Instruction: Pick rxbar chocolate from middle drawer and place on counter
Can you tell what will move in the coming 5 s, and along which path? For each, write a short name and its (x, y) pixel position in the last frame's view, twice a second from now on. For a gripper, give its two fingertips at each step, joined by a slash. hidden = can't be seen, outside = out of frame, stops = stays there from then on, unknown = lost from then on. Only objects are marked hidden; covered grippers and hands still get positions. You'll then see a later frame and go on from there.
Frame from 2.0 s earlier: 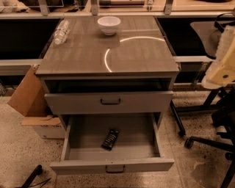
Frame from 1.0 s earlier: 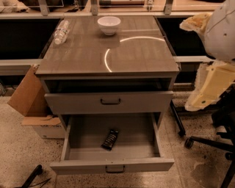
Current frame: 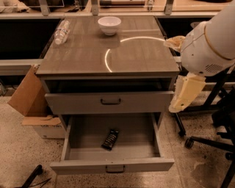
robot gripper with yellow fingers: (172, 110)/(165, 43) (167, 114)/(158, 52) (159, 121)/(150, 64) (150, 130)/(140, 78) (140, 139)/(130, 92) (139, 141)/(130, 95) (137, 147)/(132, 105) (133, 152)/(130, 112) (128, 155)/(128, 116) (123, 158)/(126, 121) (120, 159)/(125, 124)

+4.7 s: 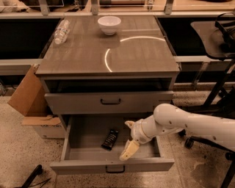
robot gripper with yellow fingers: (122, 159)/(126, 123) (118, 159)/(124, 125) (116, 158)/(123, 124) (114, 156)/(122, 122) (112, 153)/(120, 121) (109, 152)/(118, 121) (106, 151)/(115, 120) (103, 150)/(113, 120) (102, 151)/(114, 123) (102, 151)/(114, 125) (102, 153)/(114, 126)

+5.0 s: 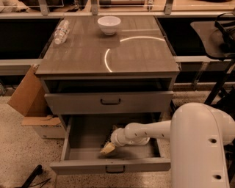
robot gripper with yellow fingers: (102, 153)/(114, 126) (102, 154)/(114, 127) (103, 152)/(114, 128) (104, 149)/(112, 130) (105, 146)/(111, 131) (106, 143)/(112, 128) (106, 145)/(110, 128) (104, 149)/(107, 131) (104, 152)/(106, 132) (104, 152)/(105, 132) (104, 148)/(104, 126)

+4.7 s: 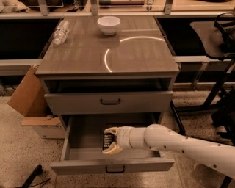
black chocolate RXBAR: (108, 142) (108, 134) (107, 127) (107, 122) (106, 110) (106, 91) (105, 84) (106, 70) (108, 60) (109, 52) (112, 47)
robot gripper with yellow fingers: (104, 152)/(105, 131) (104, 146)/(103, 124) (105, 139)/(102, 117) (105, 135)/(100, 111) (103, 122)/(99, 98) (101, 103)/(99, 77) (99, 96)/(99, 69) (100, 81)/(101, 56) (100, 70)/(104, 46) (101, 60)/(107, 38) (103, 54)/(111, 34)

